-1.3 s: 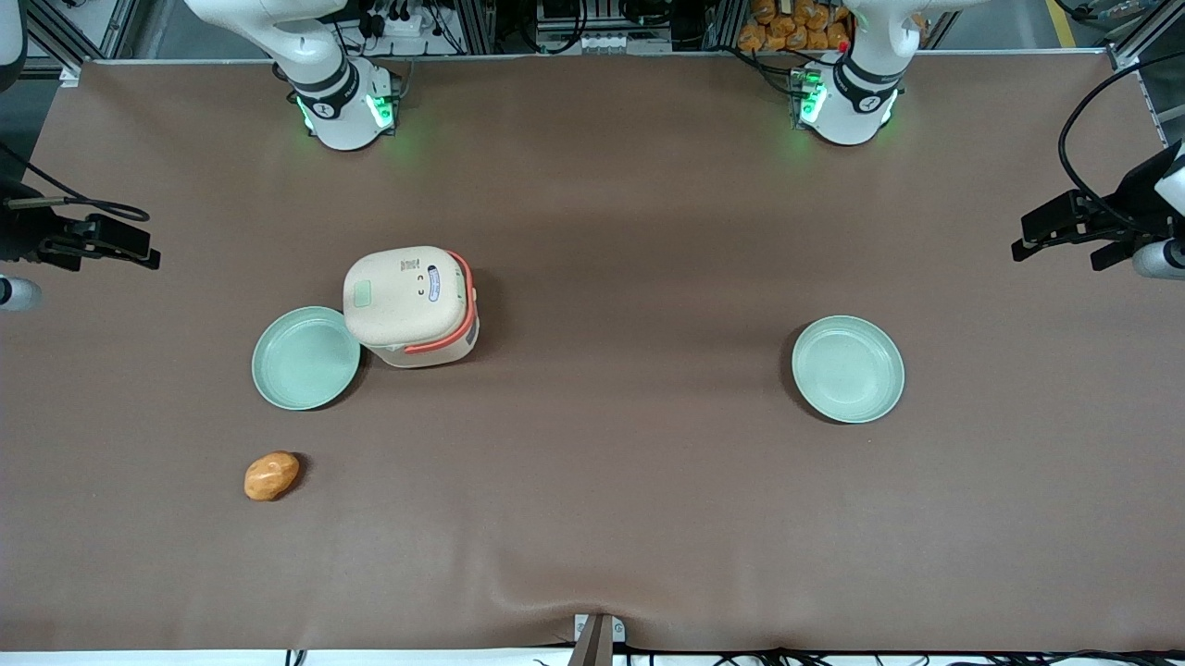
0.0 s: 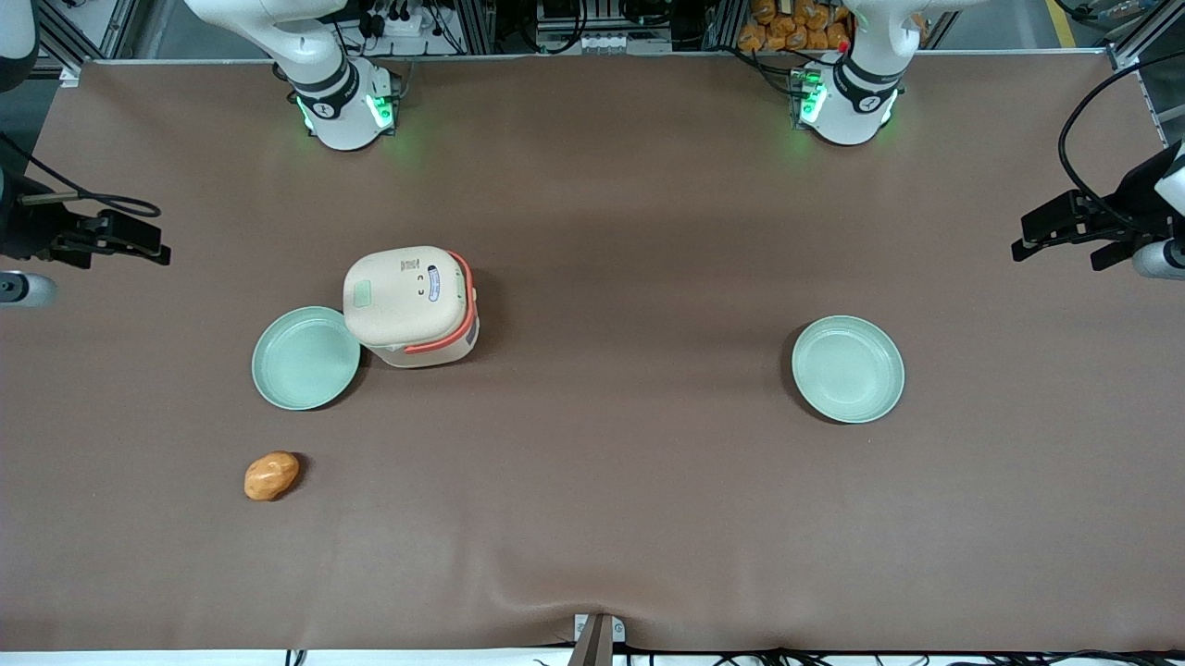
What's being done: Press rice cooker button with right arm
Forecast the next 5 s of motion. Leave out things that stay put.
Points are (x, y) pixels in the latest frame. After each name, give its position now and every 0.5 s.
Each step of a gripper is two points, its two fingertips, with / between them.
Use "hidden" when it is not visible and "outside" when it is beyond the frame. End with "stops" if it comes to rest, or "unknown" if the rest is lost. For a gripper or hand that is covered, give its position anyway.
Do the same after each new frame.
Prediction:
gripper: (98, 262)/(170, 257) (127, 257)/(198, 249) (285, 264)/(322, 255) (349, 262)/(349, 262) (357, 259)/(357, 259) (363, 274)/(364, 273) (365, 281)/(366, 281) (362, 283)/(363, 283) (360, 289)/(361, 289) stops

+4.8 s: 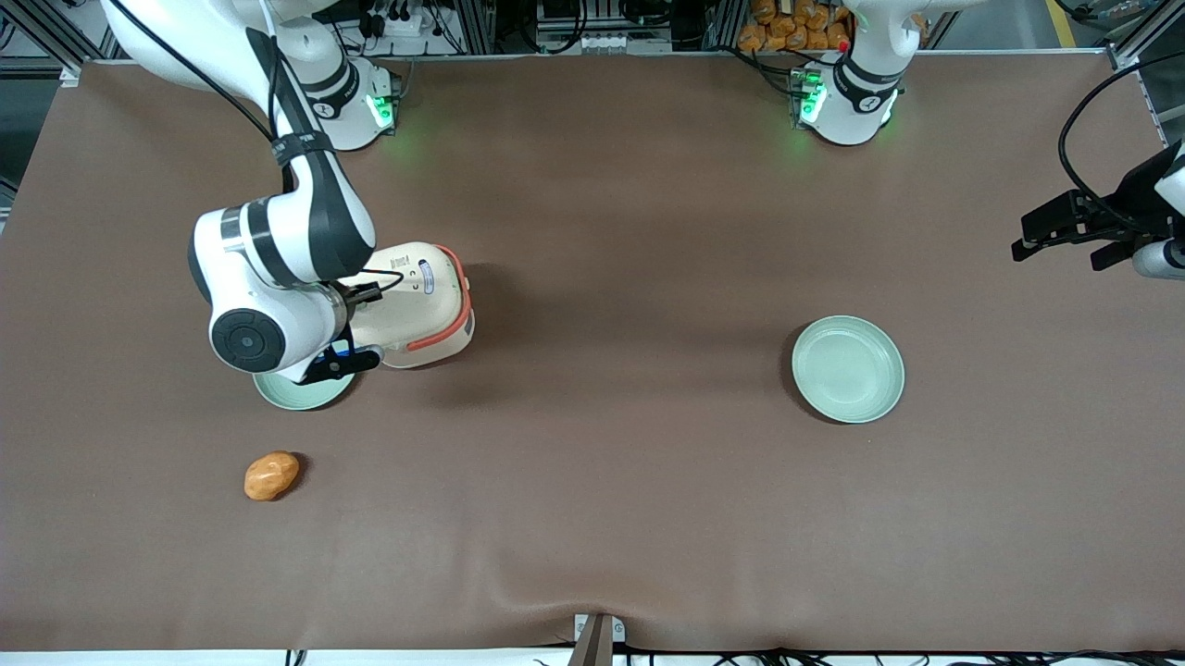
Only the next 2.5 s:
gripper: (357, 292)/(357, 292) (350, 303)/(352, 303) (299, 300)/(339, 290) (203, 282)/(273, 267) (100, 247)/(173, 236) (72, 231)/(148, 224)

